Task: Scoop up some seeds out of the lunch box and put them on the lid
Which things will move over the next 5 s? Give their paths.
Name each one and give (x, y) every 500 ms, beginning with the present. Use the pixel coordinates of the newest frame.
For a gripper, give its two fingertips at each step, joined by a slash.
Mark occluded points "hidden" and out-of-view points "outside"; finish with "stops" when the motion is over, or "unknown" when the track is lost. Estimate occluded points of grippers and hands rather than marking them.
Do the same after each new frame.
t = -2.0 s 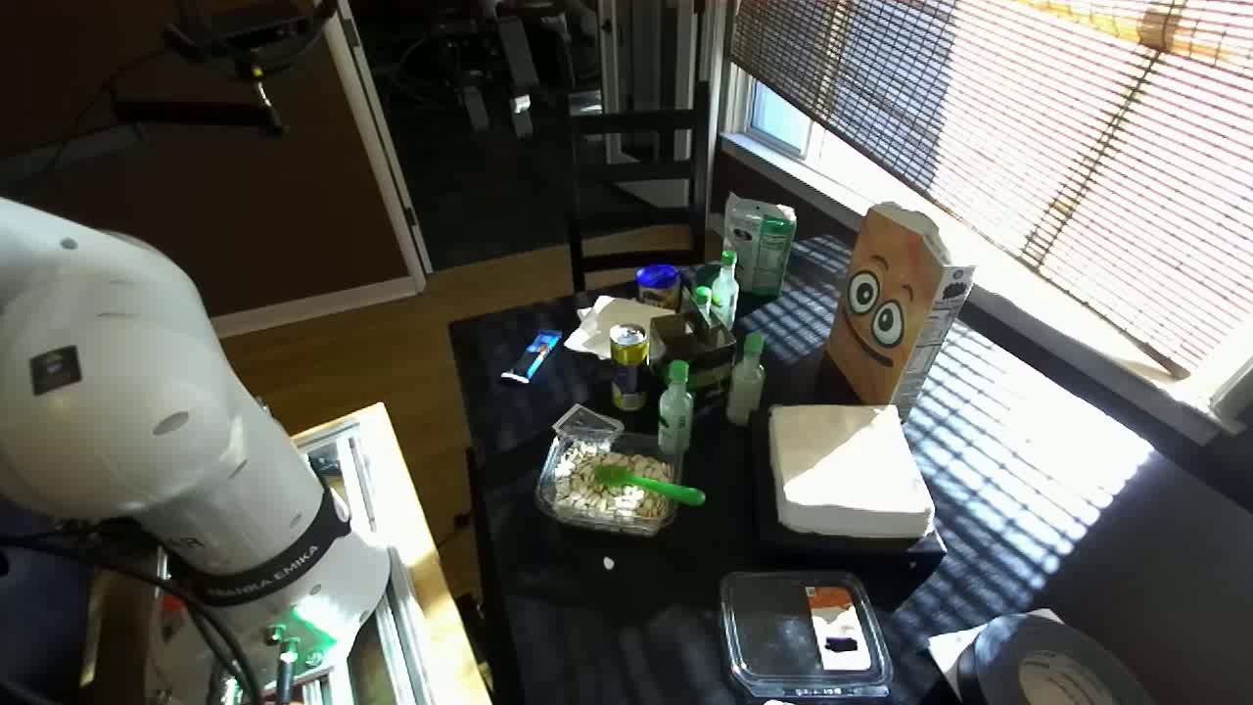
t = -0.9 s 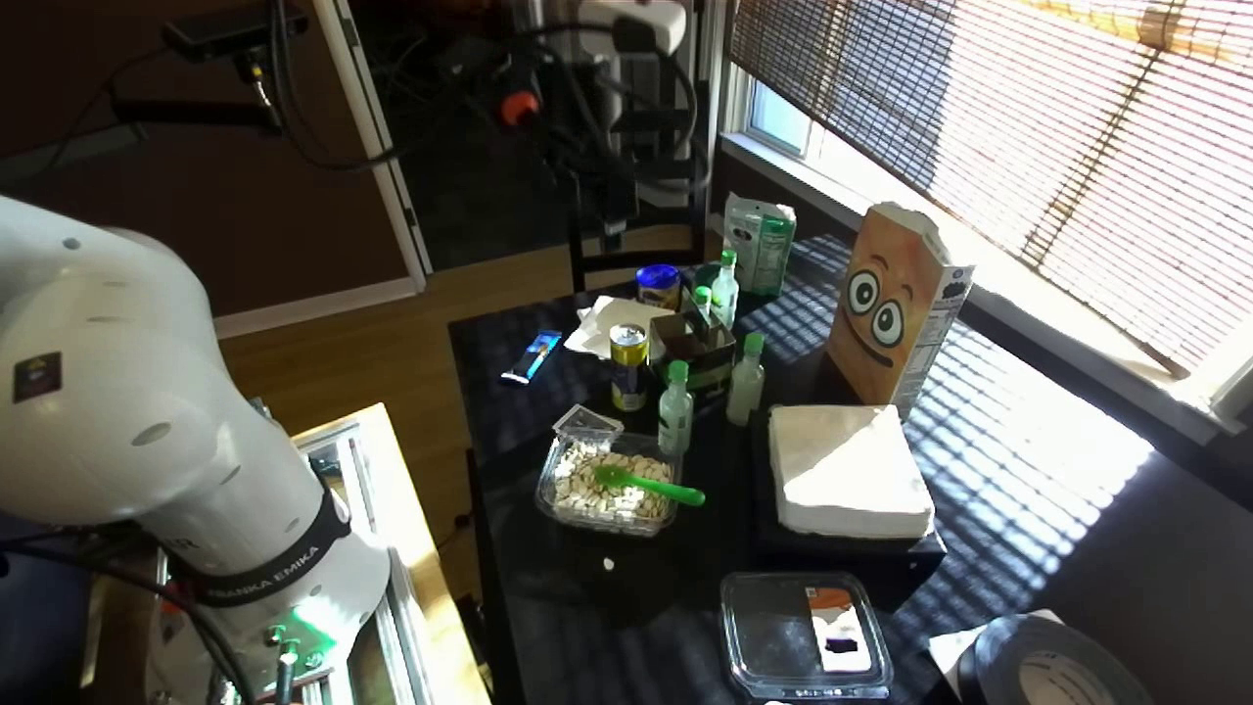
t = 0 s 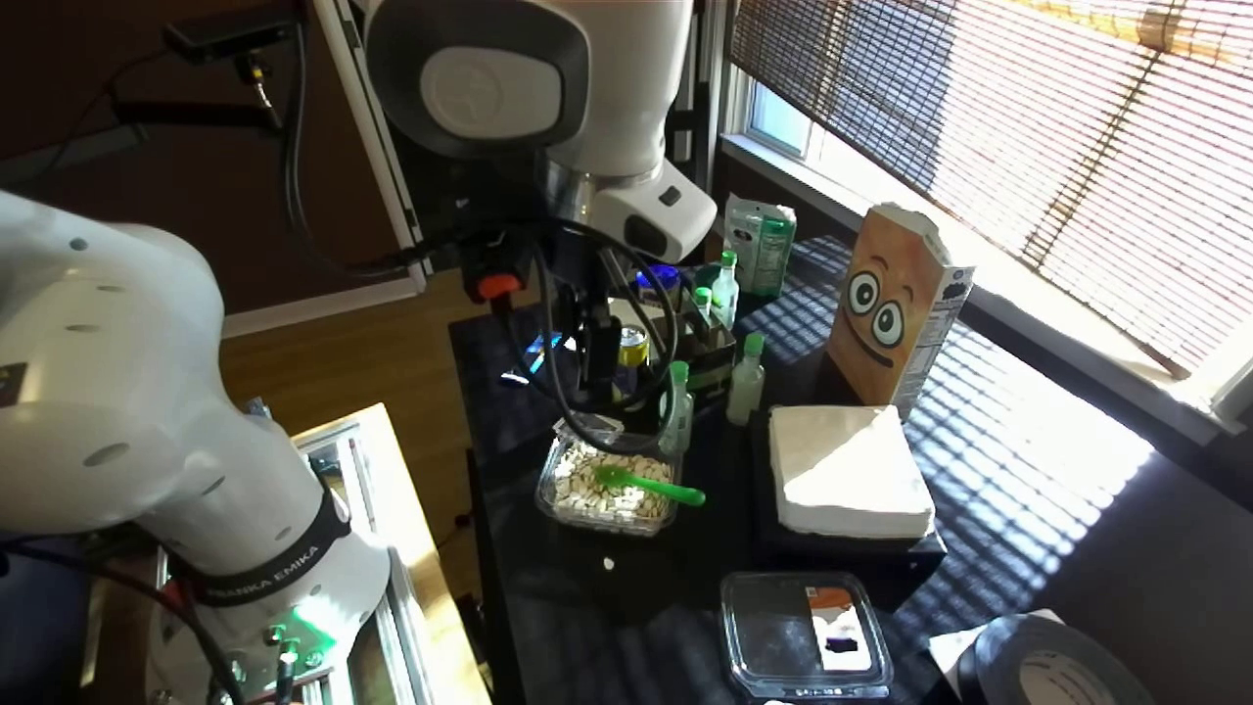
gripper: (589, 386)/(571, 323) (618, 427)/(617, 346) (677, 483)/(690, 402) (690, 486)/(695, 405) (686, 465)/(680, 384) (685, 456)/(678, 389) (701, 509)/(694, 447) (703, 517)/(695, 456) (707, 518)/(701, 457) (705, 529)/(702, 470) (694, 532)/(690, 474)

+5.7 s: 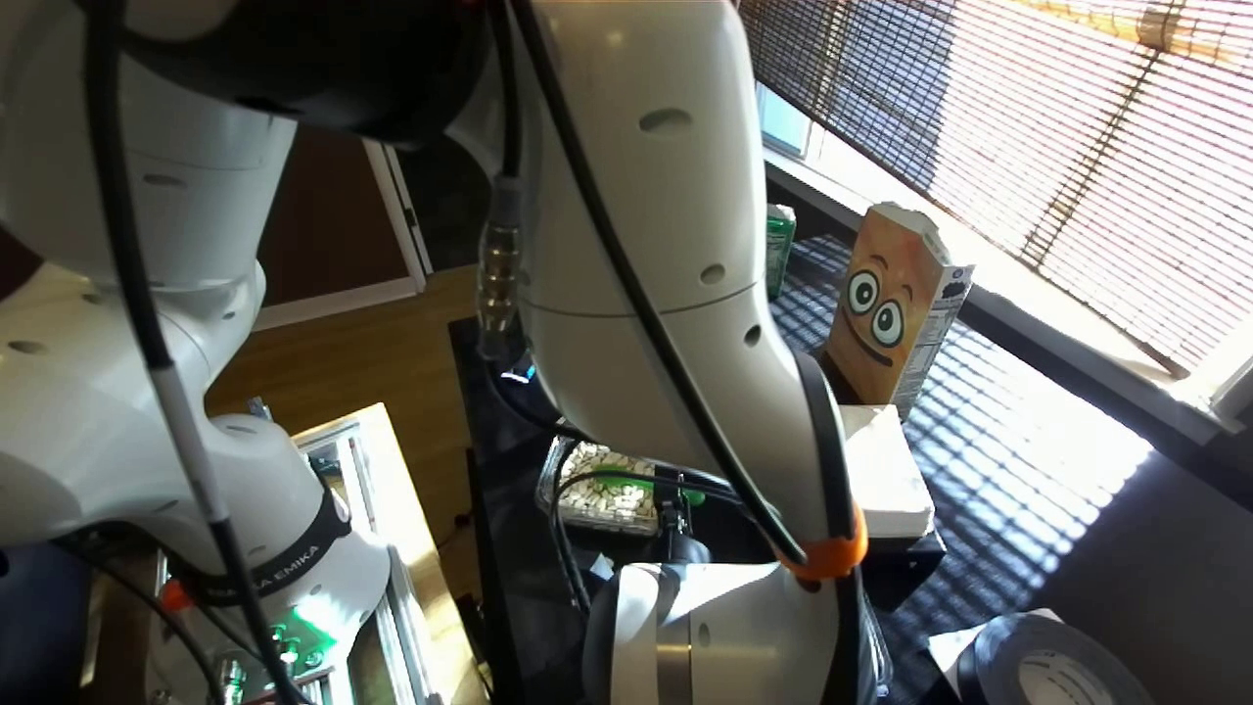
green plastic spoon: (648, 484) (648, 484) (648, 481) (648, 475) (645, 476) (640, 478) (634, 466) (644, 457) (642, 463) (639, 464) hidden
clear lunch box of seeds: (609, 480) (609, 480) (609, 480) (609, 480) (609, 480) (609, 480) (609, 480) (609, 480) (602, 478) (592, 474) (579, 469)
gripper: (676, 517)/(667, 465) (677, 508)/(667, 459) (680, 498)/(671, 454) (682, 482)/(678, 460) (681, 474)/(680, 468) (674, 477)/(671, 470) (665, 451)/(660, 446) (678, 428)/(671, 424) (686, 436)/(679, 432) (672, 447)/(666, 442) (661, 463)/(657, 457)

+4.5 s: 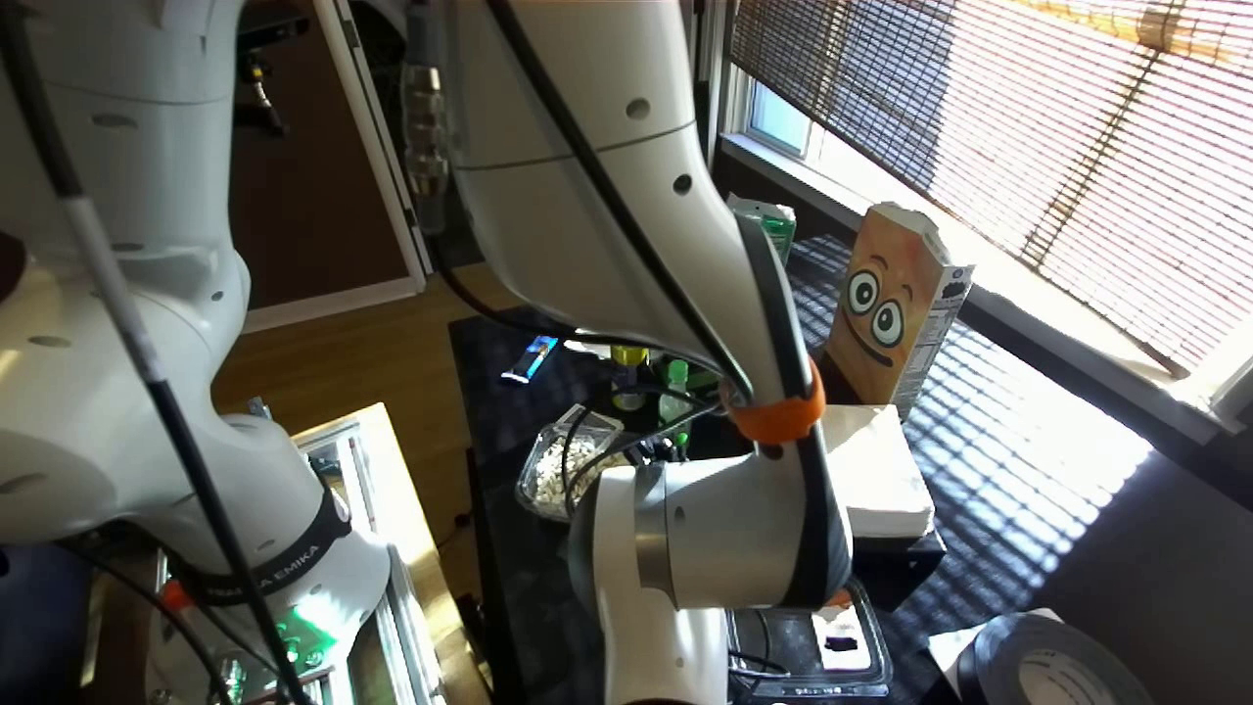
green plastic spoon: (638, 464) hidden hidden hidden hidden (643, 458) (662, 448) hidden hidden hidden hidden
gripper: (671, 448)/(665, 443) (661, 464)/(657, 458) (658, 472)/(656, 465) (662, 475)/(661, 468) (664, 472)/(663, 465) (676, 463)/(676, 456) (713, 461)/(714, 454) (753, 494)/(755, 487) (756, 498)/(758, 491) (797, 525)/(799, 518) (872, 599)/(875, 592)

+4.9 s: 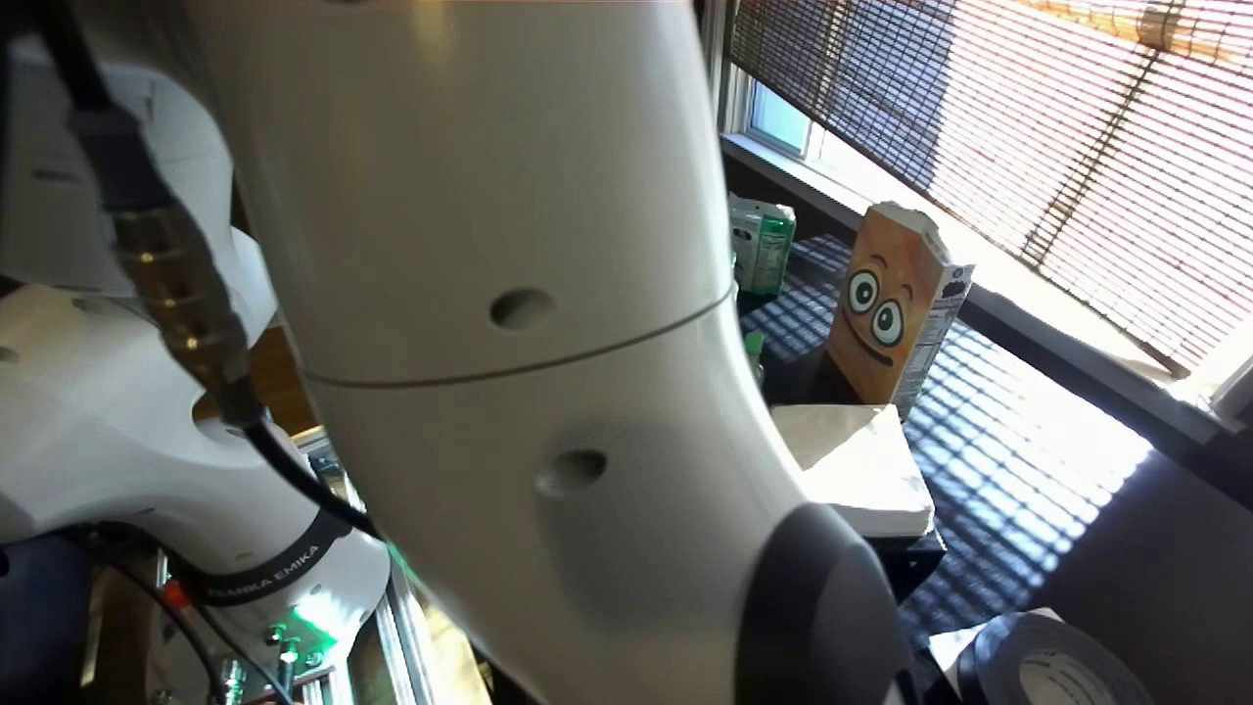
green plastic spoon: hidden (877, 603) (891, 634) (876, 631) (872, 625) (868, 618) (845, 596) (806, 565) hidden (666, 468) (653, 464)
gripper: (853, 579)/(856, 573) (906, 635)/(910, 627) (916, 665)/(918, 656) (897, 663)/(897, 652) (896, 659)/(894, 648) (900, 638)/(894, 626) (904, 617)/(897, 606) (855, 563)/(850, 552) (784, 510)/(781, 501) (729, 469)/(727, 461) (678, 445)/(674, 438)

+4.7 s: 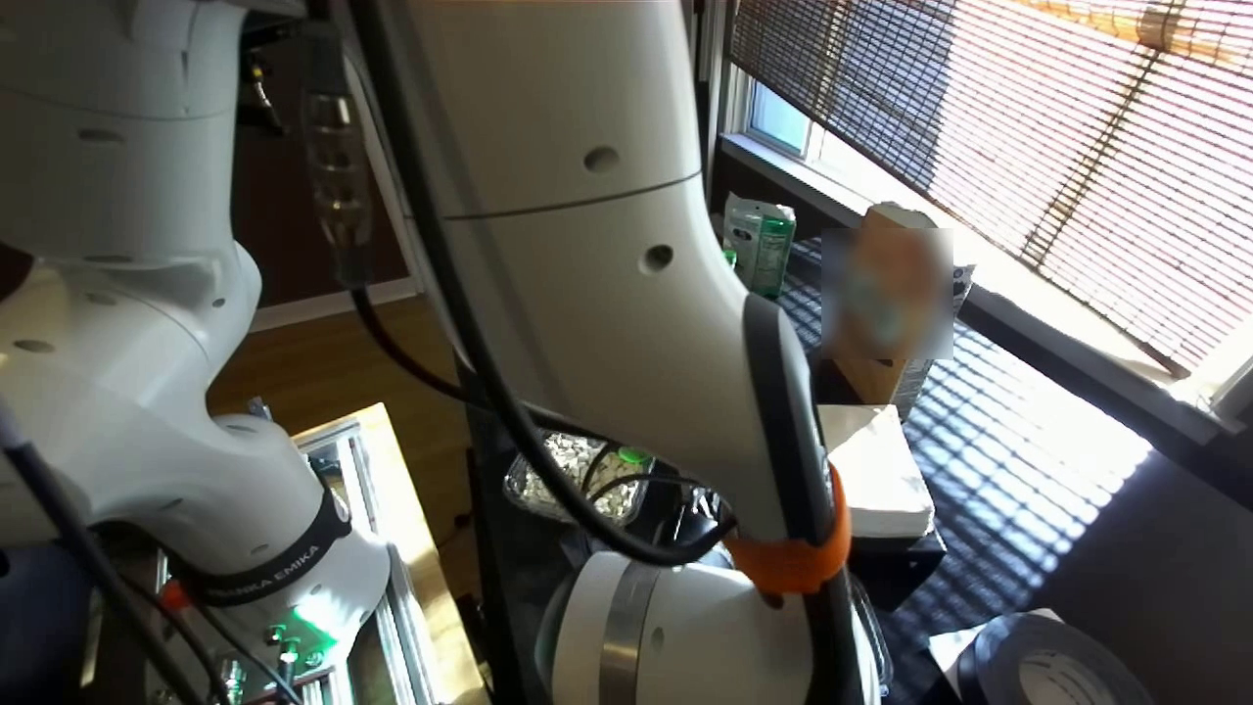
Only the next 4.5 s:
green plastic spoon: (666, 468) (646, 462) (631, 463) (622, 470) (630, 471) hidden hidden hidden hidden hidden
clear lunch box of seeds: (578, 468) (578, 468) (578, 468) (578, 468) (583, 467) (603, 466) (625, 466) stops
gripper: (712, 457)/(709, 450) (672, 442)/(668, 436) (661, 453)/(656, 447) (649, 456)/(644, 450) (676, 455)/(672, 449) (688, 457)/(683, 451) (723, 464)/(718, 458) (724, 481)/(712, 465) (748, 516)/(713, 467) (762, 525)/(711, 462)

